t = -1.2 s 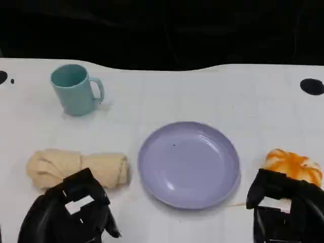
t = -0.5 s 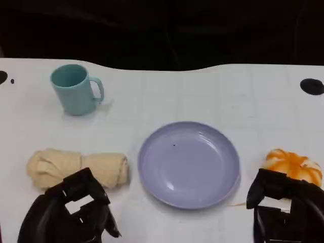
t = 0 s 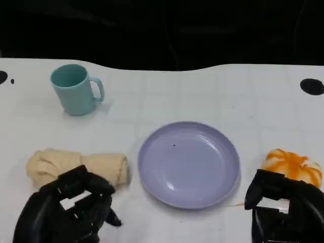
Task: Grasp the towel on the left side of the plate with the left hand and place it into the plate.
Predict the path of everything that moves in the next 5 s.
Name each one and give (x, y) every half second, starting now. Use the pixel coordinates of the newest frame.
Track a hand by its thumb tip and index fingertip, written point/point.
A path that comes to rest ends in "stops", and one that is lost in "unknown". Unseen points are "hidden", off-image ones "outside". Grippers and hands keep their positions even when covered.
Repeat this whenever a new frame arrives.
rolled beige towel: (77, 170) (77, 170) (77, 170) (77, 170) (78, 168) (81, 159) (110, 150) (157, 146) (171, 155) (179, 158) (180, 158)
left robot hand: (121, 224)/(113, 191) (108, 201)/(105, 143) (99, 195)/(105, 130) (84, 191)/(97, 137) (82, 189)/(96, 150) (90, 179)/(98, 143) (121, 172)/(127, 133) (167, 169)/(173, 129) (170, 173)/(189, 137) (167, 177)/(191, 131) (165, 174)/(175, 115)
right robot hand: (257, 241)/(247, 208) (253, 242)/(244, 207) (252, 242)/(242, 207) (252, 242)/(242, 207) (252, 242)/(242, 208) stops

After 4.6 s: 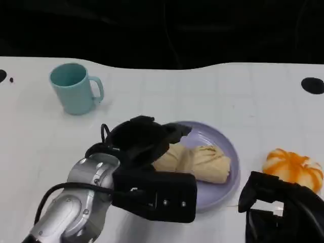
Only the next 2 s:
left robot hand: (167, 177)/(191, 129) (165, 174)/(171, 111) (135, 202)/(144, 160) (121, 220)/(125, 184) (118, 229)/(112, 192)
right robot hand: (251, 242)/(240, 211) (251, 242)/(241, 210) (251, 242)/(241, 209) (254, 242)/(245, 209) (259, 241)/(250, 208)

